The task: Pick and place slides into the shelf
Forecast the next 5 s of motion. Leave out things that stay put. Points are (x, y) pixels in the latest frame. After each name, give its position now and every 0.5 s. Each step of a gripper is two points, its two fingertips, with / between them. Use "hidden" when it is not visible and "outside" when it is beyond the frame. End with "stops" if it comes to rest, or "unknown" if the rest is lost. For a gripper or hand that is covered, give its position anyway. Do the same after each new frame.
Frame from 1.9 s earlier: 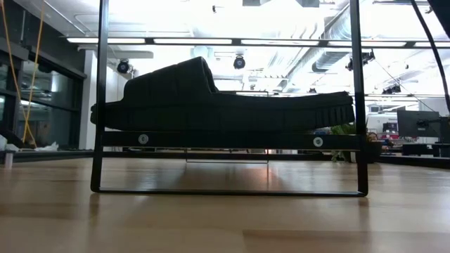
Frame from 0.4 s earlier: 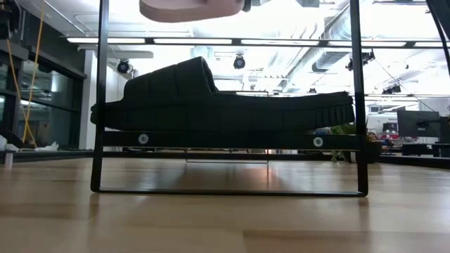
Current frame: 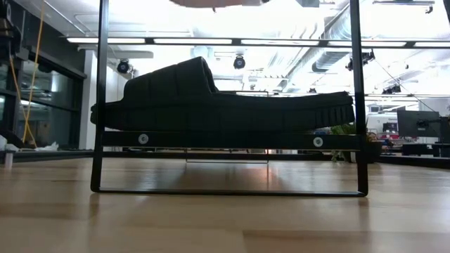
pink slide sandal: (217, 0) hidden hidden hidden (257, 12) (256, 20) (257, 21) (253, 27) (244, 49) (237, 77) (231, 100)
robot's left gripper: outside outside outside outside outside (96, 1)/outside (117, 25)/(111, 11) (139, 32)/(138, 26) (141, 42)/(142, 37) stops
robot's right gripper: outside outside outside outside outside (280, 7)/(280, 7) (280, 9)/(280, 9) (278, 8)/(278, 8) (270, 37)/(270, 37) (252, 58)/(252, 58) (247, 89)/(247, 89)

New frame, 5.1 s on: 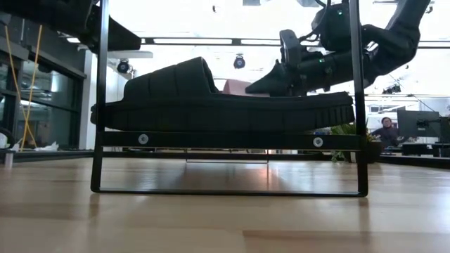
robot's right gripper: (246, 91)/(246, 91) (246, 88)/(246, 88) (247, 87)/(247, 87) (251, 97)/(251, 97) (251, 97)/(251, 98) (250, 91)/(252, 102) (254, 106)/(257, 117) (271, 102)/(275, 112) (279, 111)/(283, 119) (278, 98)/(283, 105) (274, 99)/(279, 105)

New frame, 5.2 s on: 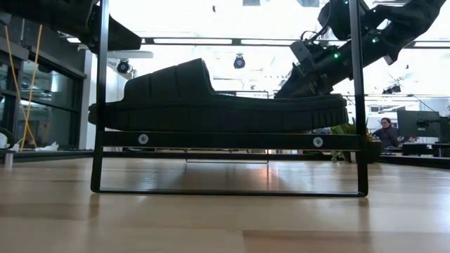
robot's left gripper: (142, 41)/(143, 36) (142, 41)/(143, 36) (142, 41)/(143, 36) (142, 41)/(143, 36) (142, 41)/(143, 36) (142, 41)/(143, 36) (141, 40)/(142, 33) (131, 44)/(128, 34) (109, 45)/(103, 30) (106, 28)/(96, 7) outside
robot's right gripper: (274, 99)/(279, 105) (262, 111)/(266, 116) (260, 114)/(264, 120) (259, 110)/(262, 119) (259, 108)/(262, 118) (253, 94)/(255, 103) (249, 73)/(250, 82) (250, 42)/(248, 53) (253, 20)/(249, 33) (252, 9)/(247, 23) (235, 13)/(231, 27)

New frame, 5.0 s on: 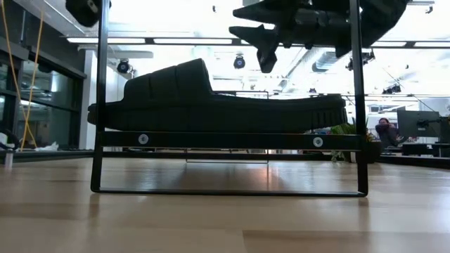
robot's left gripper: outside outside outside (76, 8)/outside (21, 19)/(14, 10) outside outside outside outside outside outside
robot's right gripper: (235, 13)/(231, 27) (230, 16)/(227, 30) (232, 22)/(229, 35) (234, 29)/(231, 43) (240, 11)/(235, 25) (238, 11)/(234, 25) stops

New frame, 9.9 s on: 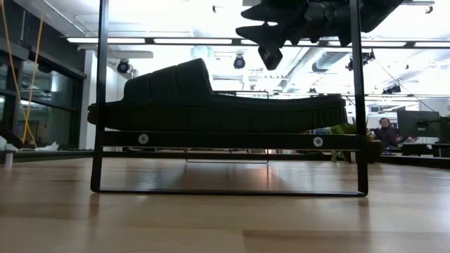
pink slide sandal: hidden hidden hidden hidden hidden hidden hidden hidden hidden (194, 1) (203, 1)
robot's right gripper: (242, 16)/(238, 30) outside/(235, 10) outside outside outside outside outside outside outside (221, 1)/(221, 3) outside/(236, 1)

